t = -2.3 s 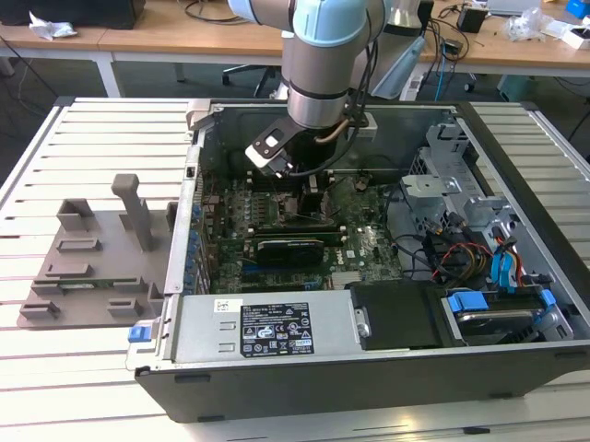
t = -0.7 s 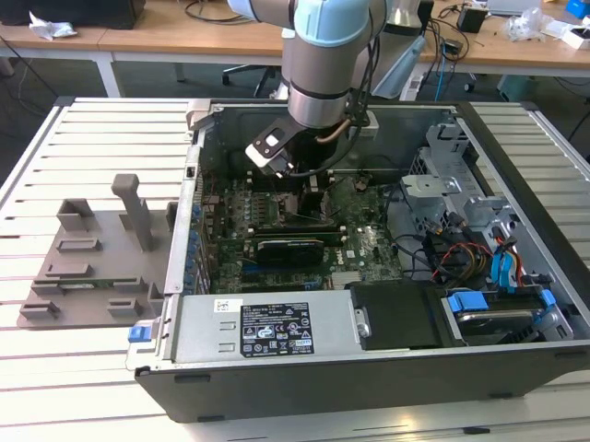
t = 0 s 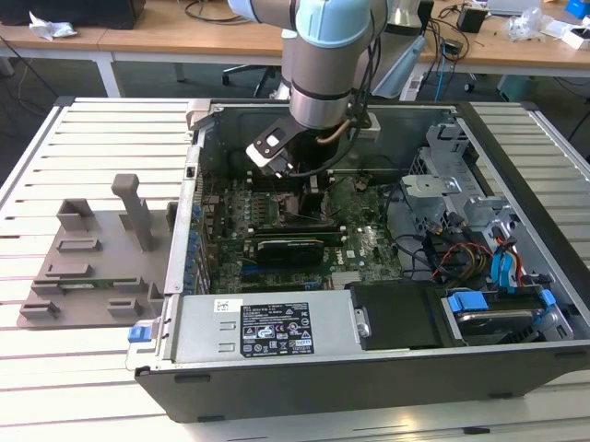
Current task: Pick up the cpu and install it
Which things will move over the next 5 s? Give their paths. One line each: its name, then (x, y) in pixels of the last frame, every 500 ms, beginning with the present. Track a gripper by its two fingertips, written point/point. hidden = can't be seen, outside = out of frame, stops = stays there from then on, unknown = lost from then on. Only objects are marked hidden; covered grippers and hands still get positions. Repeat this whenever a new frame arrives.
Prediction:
gripper: (303, 218)/(300, 200) (303, 219)/(300, 200) (303, 220)/(300, 201) (304, 220)/(301, 201) (304, 220)/(301, 201) (304, 220)/(301, 201) (304, 219)/(301, 197) (305, 209)/(302, 187) (305, 197)/(303, 184) (305, 181)/(305, 179) (306, 171)/(306, 170)

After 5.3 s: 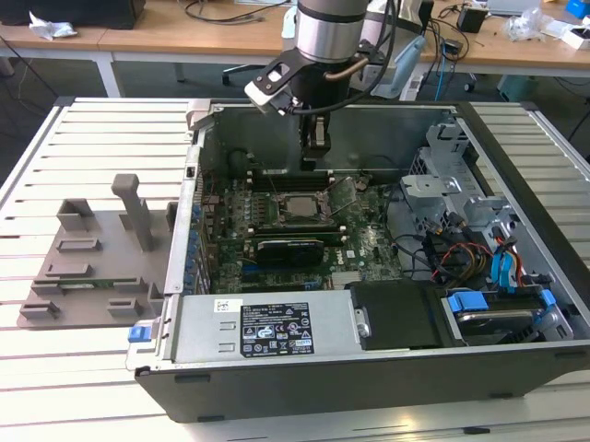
metal CPU socket load plate: (340, 195) (340, 195) (340, 195) (340, 195) (340, 195) (340, 195) (340, 195) (340, 195) (333, 193) (324, 191) (316, 195)
gripper: (306, 170)/(306, 170) (306, 170)/(306, 170) (307, 170)/(307, 170) (327, 170)/(327, 170) (357, 171)/(357, 171) (366, 178)/(366, 178) (364, 183)/(364, 182) (361, 188)/(360, 188) (349, 189)/(349, 189) (339, 189)/(339, 189) (334, 189)/(334, 189)

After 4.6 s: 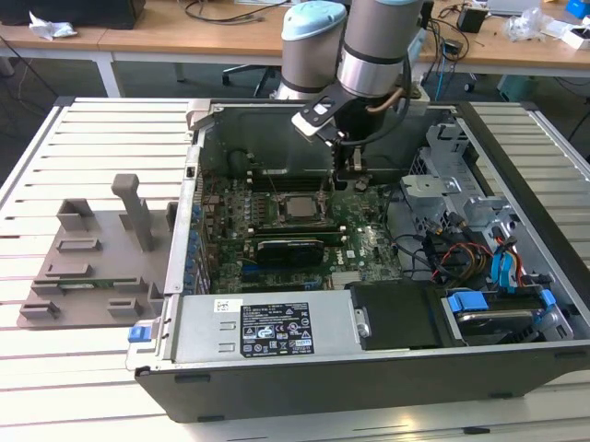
metal CPU socket load plate: (323, 191) (315, 196) (307, 202) (302, 205) stops
gripper: (338, 189)/(338, 189) (334, 189)/(334, 189) (331, 190)/(331, 189) (326, 191)/(326, 191) (317, 196)/(316, 196) (304, 201)/(304, 201) (294, 204)/(294, 204) (285, 206)/(285, 206) (283, 208)/(283, 207) (288, 208)/(288, 208) (293, 207)/(293, 207)

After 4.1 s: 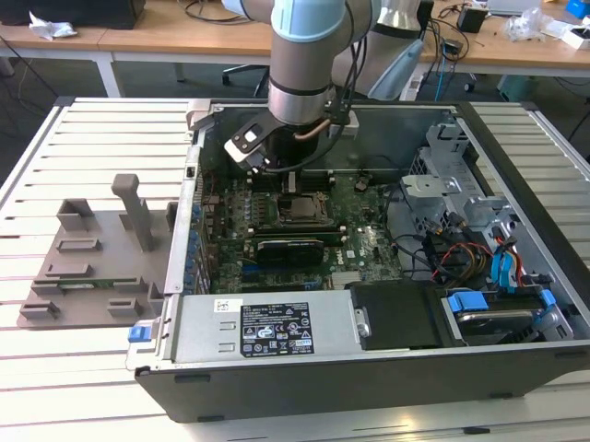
gripper: (283, 208)/(283, 208) (289, 208)/(289, 208) (294, 207)/(294, 207) (298, 201)/(298, 201) (299, 191)/(299, 191) (300, 180)/(300, 180) stops

